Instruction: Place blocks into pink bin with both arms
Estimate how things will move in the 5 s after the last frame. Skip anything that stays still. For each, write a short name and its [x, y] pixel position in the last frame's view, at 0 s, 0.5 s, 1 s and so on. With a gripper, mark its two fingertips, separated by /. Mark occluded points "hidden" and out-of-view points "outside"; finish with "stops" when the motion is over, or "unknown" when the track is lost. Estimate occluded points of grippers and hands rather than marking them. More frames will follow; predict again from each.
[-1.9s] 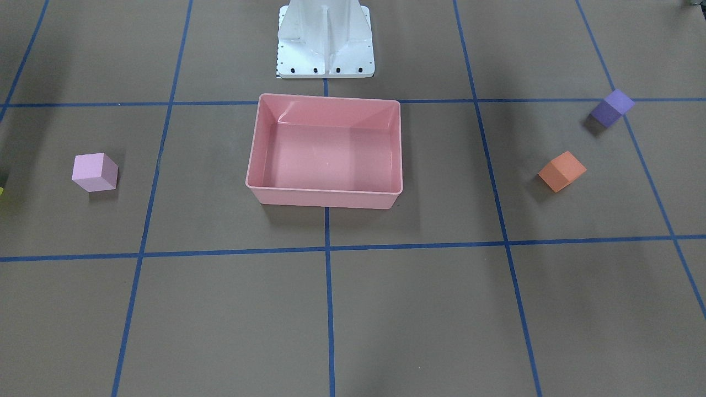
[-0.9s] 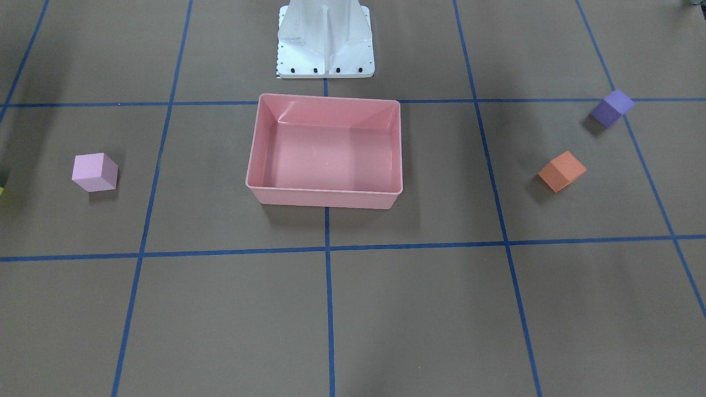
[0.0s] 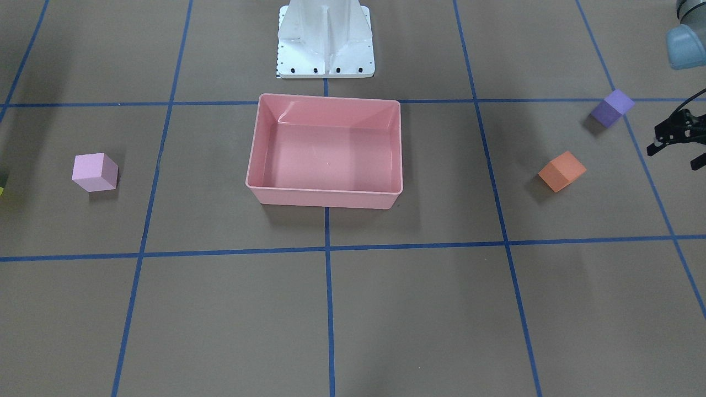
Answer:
orange block: [563, 172] [563, 172] [563, 172] [563, 172] [563, 172] [563, 172] [563, 172] [563, 172] [558, 169] [542, 160] [464, 136]
robot's left gripper: [693, 167]/[652, 153] [631, 164]/[599, 166] [594, 161]/[564, 170] [584, 157]/[554, 165] [581, 158]/[551, 167] [577, 160]/[548, 169] [576, 159]/[546, 167] [578, 160]/[548, 169] [574, 167]/[547, 174] [553, 156]/[534, 159] [473, 130]/[452, 131]

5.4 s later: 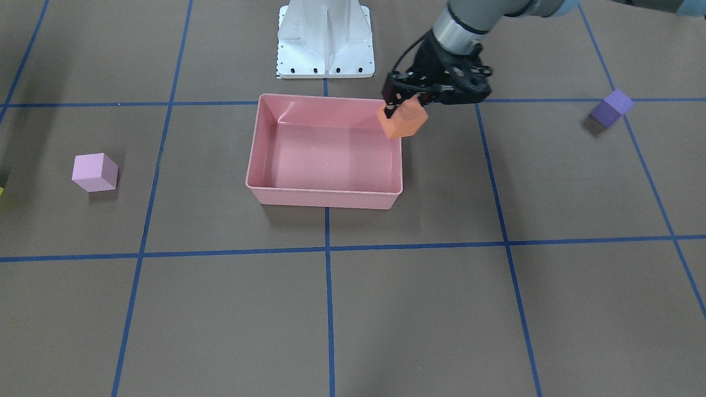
orange block: [403, 118] [359, 133] [321, 146] stops
light pink block: [95, 172] [95, 172] [95, 172] [95, 172] [94, 172] [102, 169] [121, 160] [199, 138] [263, 151] [298, 165] [318, 170]
robot's left gripper: [378, 111]/[354, 113] [362, 111]/[325, 113] [362, 111]/[325, 112] [363, 111]/[326, 113] [364, 112]/[327, 114] [402, 110]/[363, 109] [522, 117]/[478, 111] [635, 131]/[587, 120] [694, 152]/[650, 137] [695, 138]/[658, 125] [689, 109]/[659, 109]
robot's right gripper: outside outside [70, 166]/[31, 167] [106, 167]/[67, 170] [113, 171]/[74, 173] [103, 172]/[78, 173] [128, 162]/[103, 160] [221, 140]/[195, 133] [285, 140]/[260, 132] [289, 147]/[249, 133] [251, 152]/[207, 141]

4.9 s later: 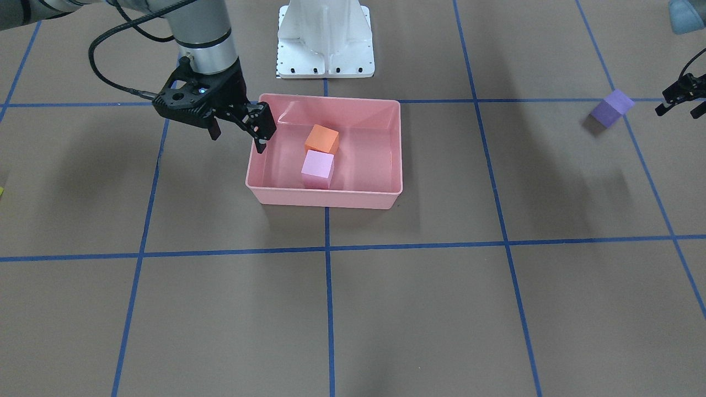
purple block: [612, 108] [612, 108] [612, 108] [612, 108] [612, 108] [612, 108] [612, 108] [612, 108] [612, 108] [612, 110] [598, 114]
robot's left gripper: [692, 117]/[659, 114] [682, 96]/[656, 101] [671, 109]/[637, 107] [670, 110]/[635, 95] [649, 99]/[622, 77] [652, 106]/[623, 84] [642, 114]/[614, 92] [634, 120]/[608, 97] [628, 118]/[604, 95] [622, 125]/[600, 103] [600, 120]/[586, 103]
robot's right gripper: [264, 152]/[222, 140] [220, 155]/[174, 146] [190, 152]/[141, 146] [180, 152]/[132, 146] [178, 152]/[130, 145] [175, 152]/[127, 146] [162, 155]/[114, 151] [155, 156]/[107, 152] [153, 156]/[105, 152] [151, 156]/[104, 152] [135, 156]/[86, 153]

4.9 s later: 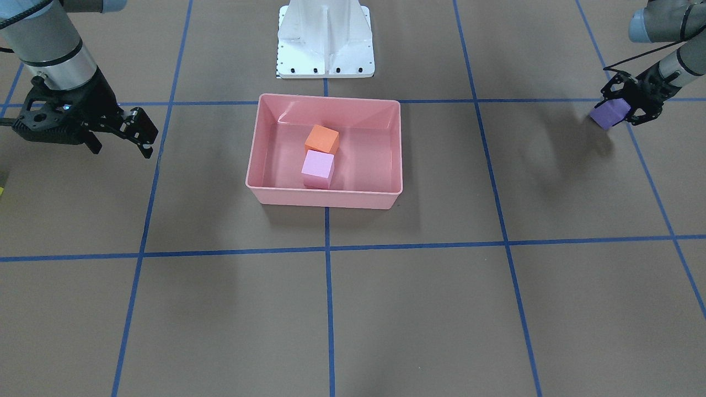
purple block: [610, 112] [568, 117] [523, 122] [454, 141] [386, 160] [360, 169] [355, 172] [350, 175] stops
robot's left gripper: [607, 122]/[592, 106] [582, 119]/[567, 102] [524, 135]/[508, 118] [438, 133]/[420, 116] [369, 132]/[343, 115] [366, 130]/[333, 110] [365, 130]/[333, 110] [365, 130]/[333, 110] [365, 130]/[333, 110] [366, 131]/[334, 111] [377, 127]/[345, 105]
robot's right gripper: [142, 156]/[94, 152] [101, 155]/[50, 154] [26, 151]/outside outside outside outside outside outside outside outside outside

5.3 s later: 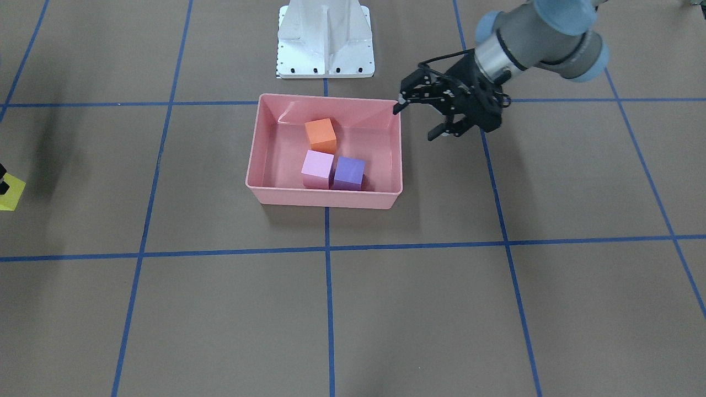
yellow block: [6, 192] [71, 178] [137, 164] [204, 148] [275, 127] [335, 124] [352, 133] stops
robot's left gripper: [421, 137]/[390, 113] [553, 158]/[521, 132] [659, 162]/[619, 140] outside/[690, 133] outside stops
robot's right gripper: outside [39, 180]/[13, 176] [124, 174]/[101, 169] [214, 152]/[191, 145] [286, 124]/[263, 117] [344, 120]/[319, 111] [344, 120]/[307, 104] [272, 139]/[229, 124] [144, 165]/[89, 156] outside outside

